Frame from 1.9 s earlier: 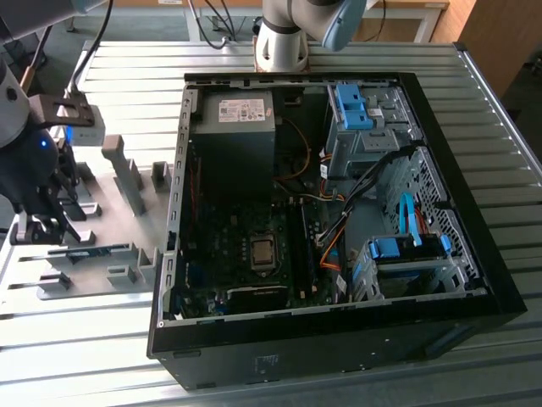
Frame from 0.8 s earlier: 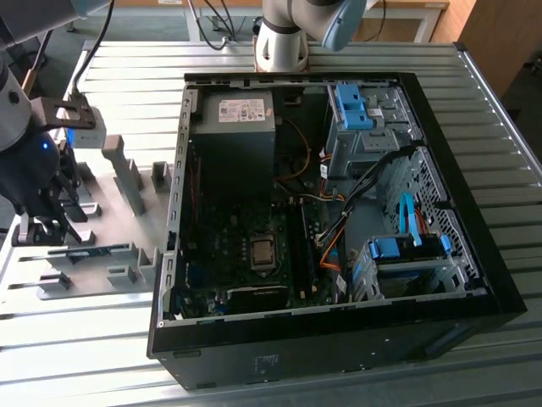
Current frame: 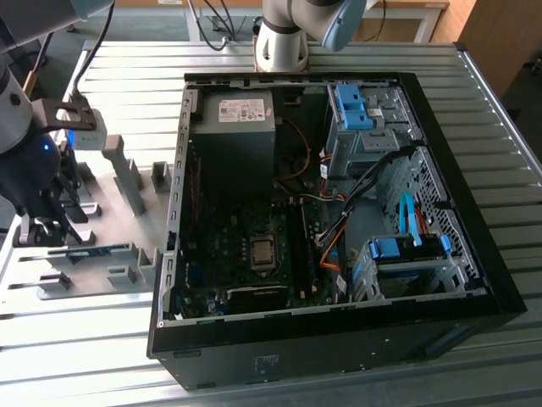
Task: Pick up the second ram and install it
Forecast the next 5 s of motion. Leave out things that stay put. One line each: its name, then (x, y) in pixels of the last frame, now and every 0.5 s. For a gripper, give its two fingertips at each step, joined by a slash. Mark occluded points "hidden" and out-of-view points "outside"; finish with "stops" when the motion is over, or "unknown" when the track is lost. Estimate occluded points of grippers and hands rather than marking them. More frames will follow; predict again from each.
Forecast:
black two-finger gripper: (76, 244)/(83, 220) (77, 244)/(84, 221) (78, 245)/(84, 223) (78, 246)/(85, 224) (79, 248)/(86, 226) (80, 248)/(86, 226) (80, 248)/(86, 226) (80, 250)/(87, 228) (81, 253)/(88, 231) (83, 256)/(89, 236) (84, 257)/(90, 237)

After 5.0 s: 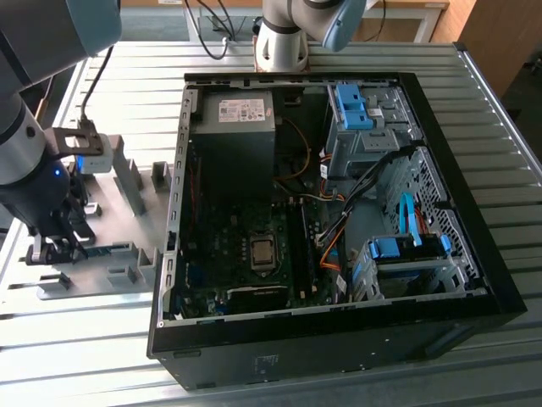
black two-finger gripper: (84, 257)/(90, 237) (84, 257)/(89, 239) (85, 254)/(89, 242) (86, 253)/(88, 244) (87, 252)/(88, 245) (87, 253)/(89, 246) stops

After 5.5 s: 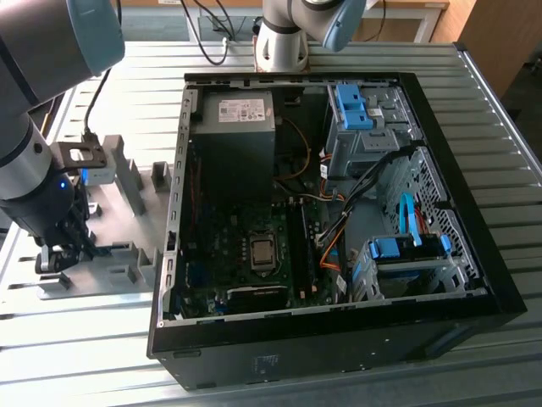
black two-finger gripper: (89, 256)/(91, 249) (89, 255)/(90, 250) (89, 254)/(90, 251) (89, 254)/(90, 251) (89, 254)/(90, 251) (89, 254)/(90, 251) (89, 254)/(90, 251) (89, 254)/(90, 251) (88, 253)/(89, 250) (86, 250)/(87, 247) (82, 246)/(84, 242)

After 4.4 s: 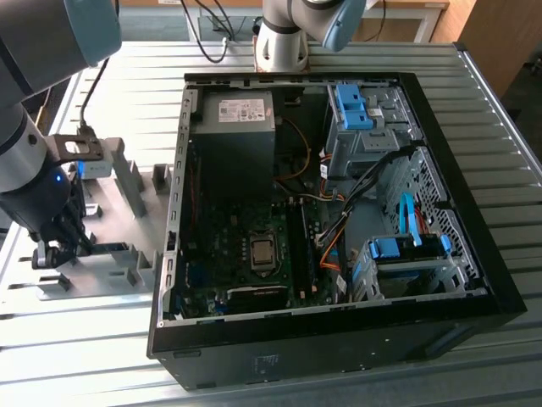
green RAM stick: (88, 250) (86, 246) (83, 241) (79, 237) (77, 234) (77, 233) (76, 232) (75, 231) (74, 230) stops
black two-finger gripper: (86, 251)/(87, 248) (83, 247)/(84, 243) (79, 242)/(81, 238) (75, 237)/(77, 234) (73, 235)/(75, 231) (73, 234)/(74, 230) (72, 233)/(74, 230) (71, 232)/(73, 229) (70, 230)/(72, 227) stops

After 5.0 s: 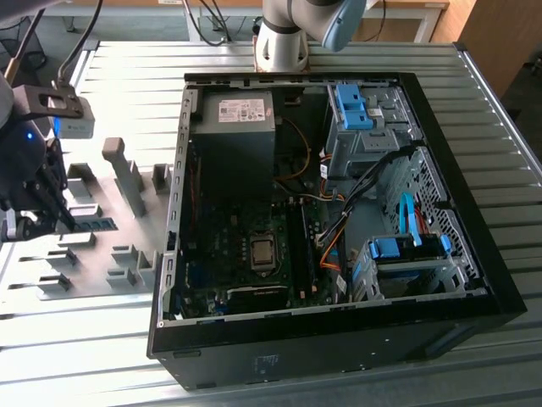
green RAM stick: (72, 226) (72, 226) (72, 225) (71, 224) (70, 223) (69, 222) (68, 221) (68, 220) stops
black two-finger gripper: (68, 227)/(69, 224) (67, 227)/(69, 223) (67, 226)/(68, 223) (66, 225)/(68, 222) (65, 224)/(66, 221) (64, 223)/(66, 220) (63, 223)/(65, 219) (62, 222)/(64, 218) stops

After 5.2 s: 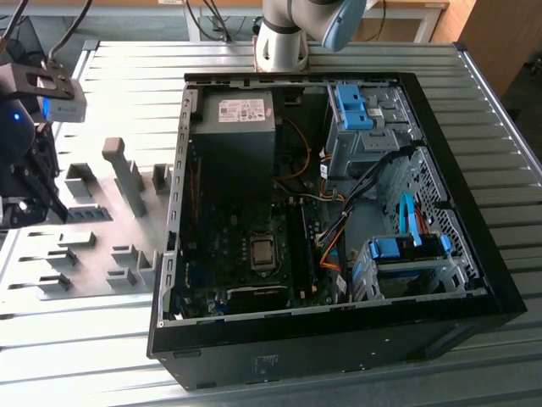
green RAM stick: (65, 217) (65, 215) (64, 214) (63, 212) (61, 210) (60, 208) (59, 207) (57, 205) (56, 203) (54, 201) (53, 199)
black two-finger gripper: (60, 218)/(62, 215) (59, 216)/(61, 213) (58, 214)/(59, 211) (57, 213)/(58, 209) (55, 211)/(57, 208) (54, 209)/(56, 206) (53, 207)/(54, 204) (51, 206)/(53, 202) (50, 204)/(51, 200) (48, 202)/(50, 198) (47, 200)/(48, 197)

